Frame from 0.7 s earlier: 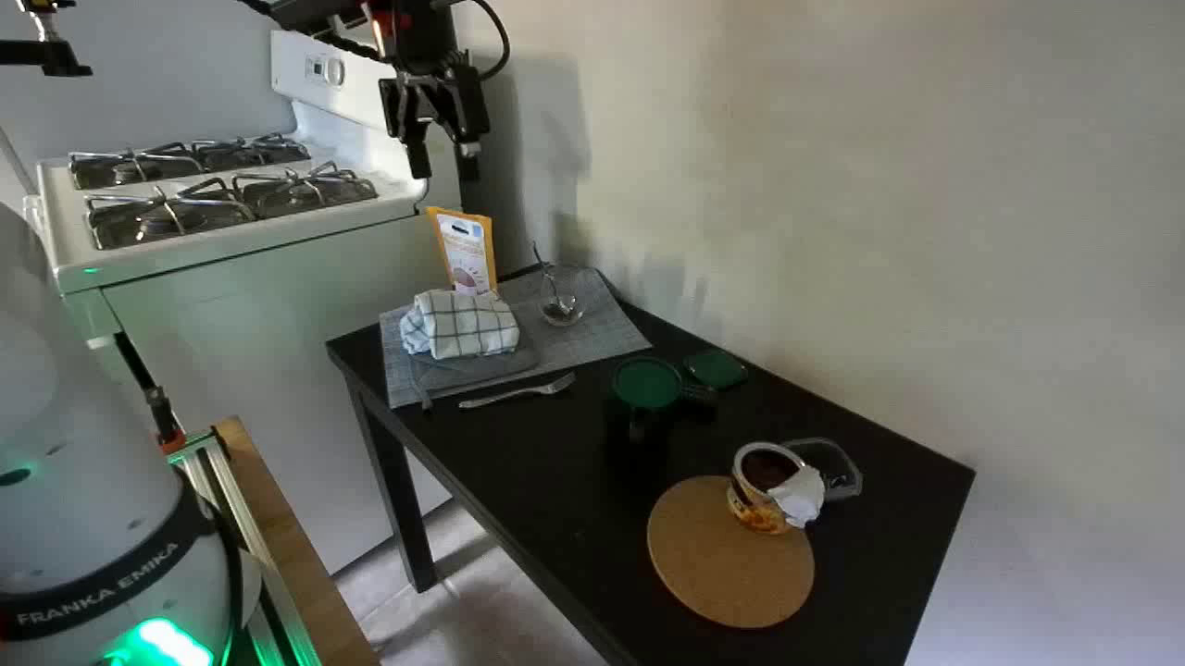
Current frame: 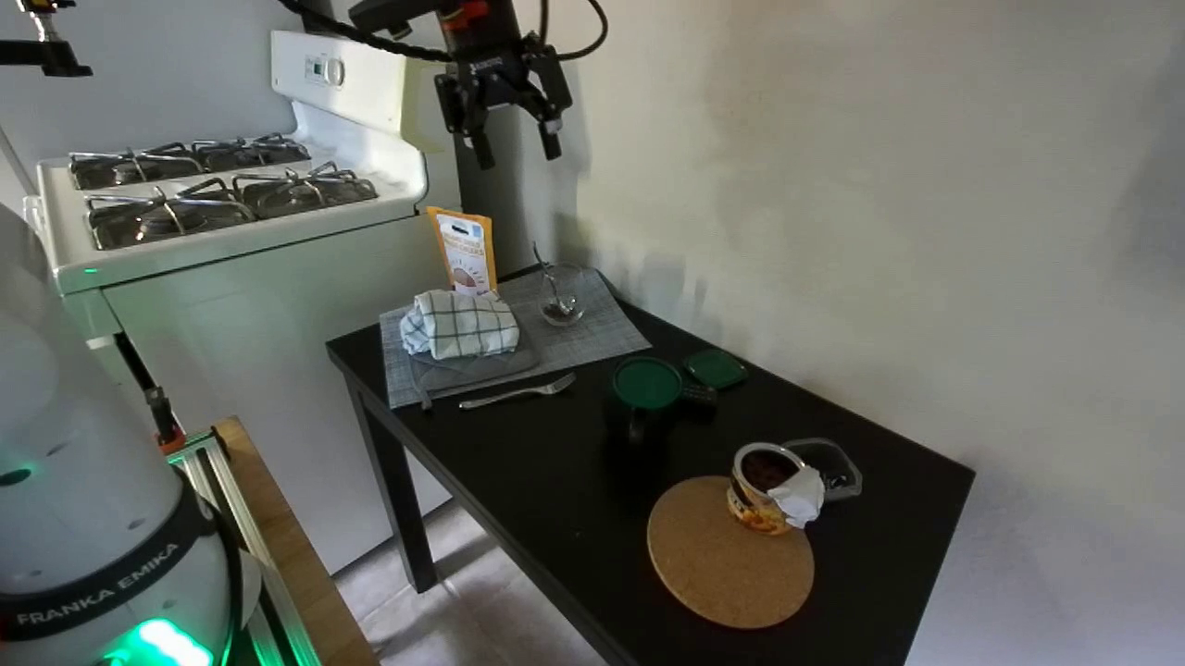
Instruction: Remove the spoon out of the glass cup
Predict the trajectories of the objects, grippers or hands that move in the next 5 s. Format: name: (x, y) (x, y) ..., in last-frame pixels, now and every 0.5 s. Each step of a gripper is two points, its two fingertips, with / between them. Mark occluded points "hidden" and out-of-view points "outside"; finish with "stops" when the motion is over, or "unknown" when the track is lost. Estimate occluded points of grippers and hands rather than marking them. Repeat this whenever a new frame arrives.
gripper: (562, 158)/(500, 169) (576, 195)/(513, 199) (576, 193)/(514, 197) (551, 193)/(493, 202) (548, 217)/(495, 223) (542, 233)/(492, 242) (552, 240)/(508, 252) (548, 243)/(514, 254) (550, 245)/(524, 254) (541, 250)/(537, 252) (544, 239)/(540, 240)

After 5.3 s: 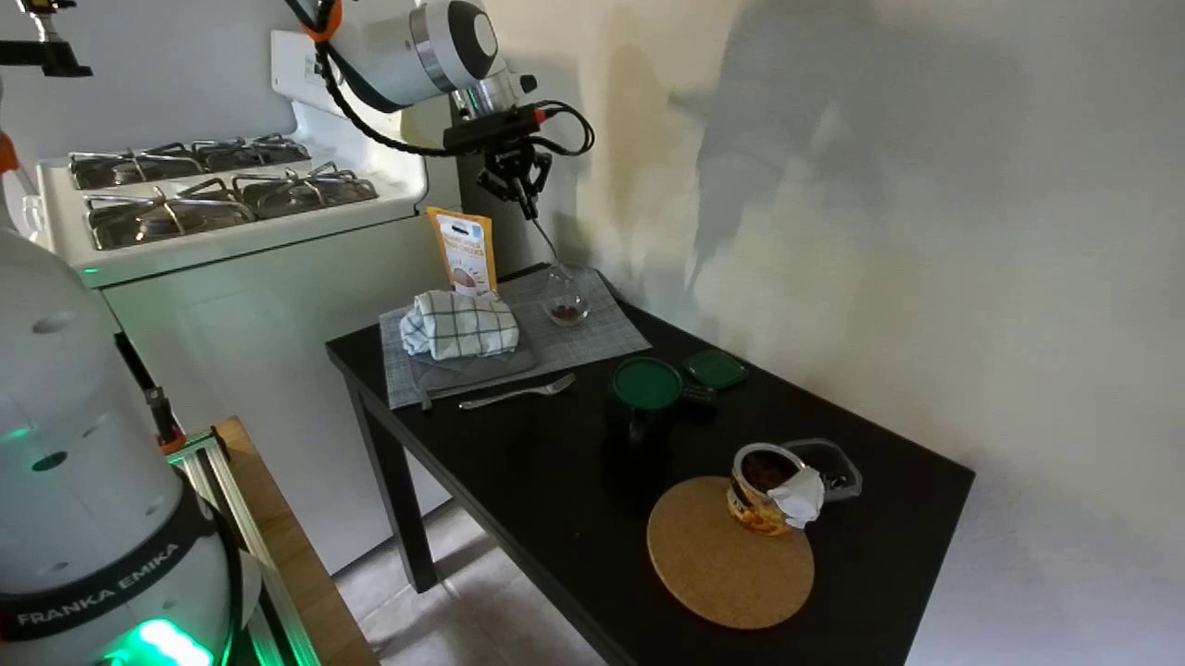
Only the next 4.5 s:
metal spoon: (552, 252) (536, 229) (544, 229) (559, 273) (550, 307) (549, 294) (557, 317) (566, 340) (574, 351) (582, 355)
gripper: (536, 214)/(533, 215) (522, 190)/(518, 191) (523, 185)/(519, 186) (533, 233)/(528, 235) (526, 267)/(522, 269) (516, 258)/(512, 260) (528, 273)/(525, 276) (533, 305)/(530, 307) (545, 320)/(536, 326) (542, 293)/(507, 310)

